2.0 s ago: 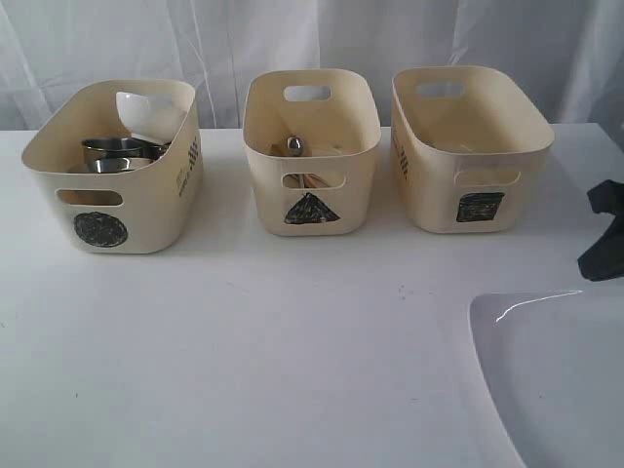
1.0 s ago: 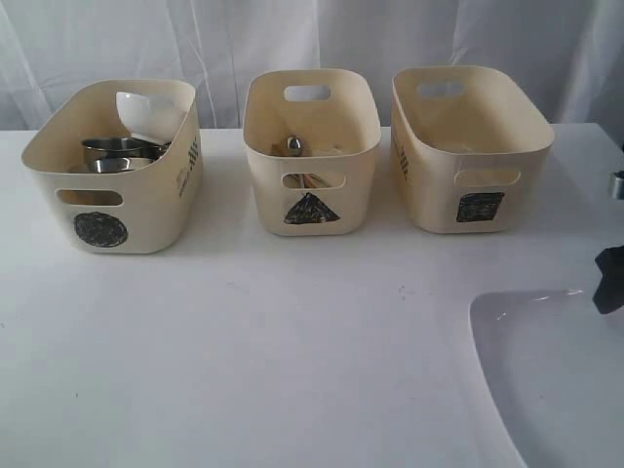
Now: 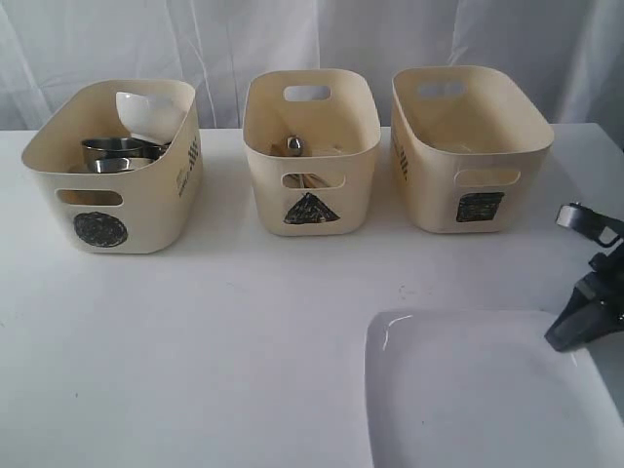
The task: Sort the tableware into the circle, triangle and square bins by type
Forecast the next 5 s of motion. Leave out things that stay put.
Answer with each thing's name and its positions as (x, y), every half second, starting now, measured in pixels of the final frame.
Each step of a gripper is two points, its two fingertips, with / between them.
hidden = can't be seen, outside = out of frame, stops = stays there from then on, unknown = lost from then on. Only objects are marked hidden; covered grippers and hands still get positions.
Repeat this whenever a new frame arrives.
white square plate: (495, 415) (465, 383) (463, 380) (455, 362) (461, 316) (461, 244) (463, 143) (494, 40) (527, 15) (528, 48) (511, 73)
robot's right gripper: (553, 343)/(558, 344) (524, 310)/(528, 311) (505, 317)/(514, 322) (510, 321)/(511, 322) (546, 225)/(548, 226) (559, 157)/(561, 157) (570, 49)/(573, 50) outside outside (588, 8)/(591, 8) (569, 23)/(573, 22)

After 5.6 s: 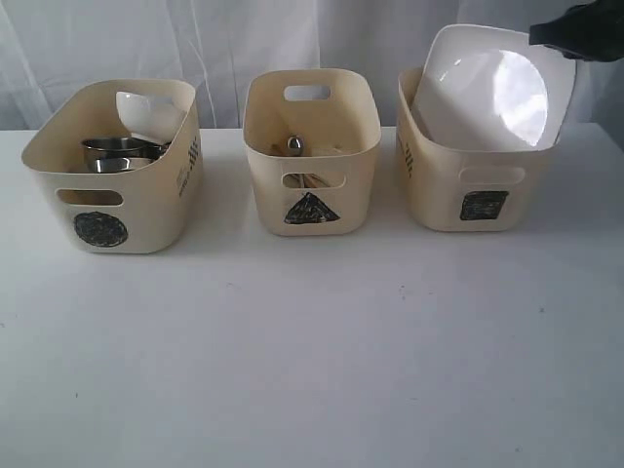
robot's right gripper: (546, 38)/(564, 37) outside outside outside outside outside outside outside outside stops

